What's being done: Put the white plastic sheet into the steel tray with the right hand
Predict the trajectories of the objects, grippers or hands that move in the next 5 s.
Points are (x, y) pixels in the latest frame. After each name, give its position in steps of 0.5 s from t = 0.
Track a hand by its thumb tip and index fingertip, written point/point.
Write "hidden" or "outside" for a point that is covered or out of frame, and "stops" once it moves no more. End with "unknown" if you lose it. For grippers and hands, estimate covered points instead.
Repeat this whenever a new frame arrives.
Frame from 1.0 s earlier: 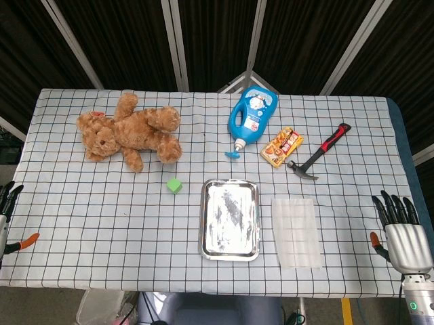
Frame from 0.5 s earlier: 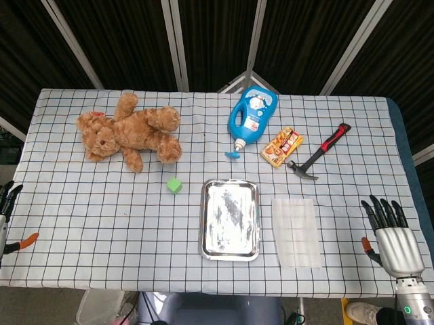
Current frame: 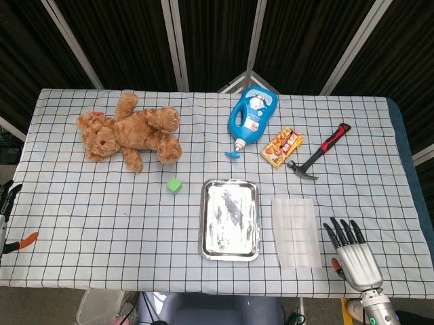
white plastic sheet: (296, 233) (296, 233) (296, 233) (296, 234) (294, 232) (293, 231) (295, 229) (261, 229) (238, 236) (240, 232) (229, 232)
right robot hand: (334, 259)/(324, 224) (321, 274)/(308, 240) (325, 269)/(313, 236) (323, 267)/(311, 233) (314, 263)/(304, 238) (300, 259)/(299, 256) (296, 251)/(296, 248) (262, 240)/(261, 236) (245, 252)/(244, 248) (252, 254)/(251, 251) (242, 255)/(241, 251)

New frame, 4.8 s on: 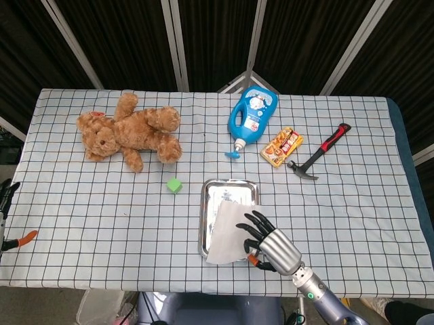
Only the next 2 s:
white plastic sheet: (237, 233) (218, 231) (228, 224) (231, 220) (231, 220)
left robot hand: (37, 231)/(20, 182) (32, 228)/(12, 181) stops
right robot hand: (249, 256)/(248, 253) (232, 253)/(231, 250) (244, 247)/(243, 244) (248, 244)/(243, 238) (249, 243)/(237, 222)

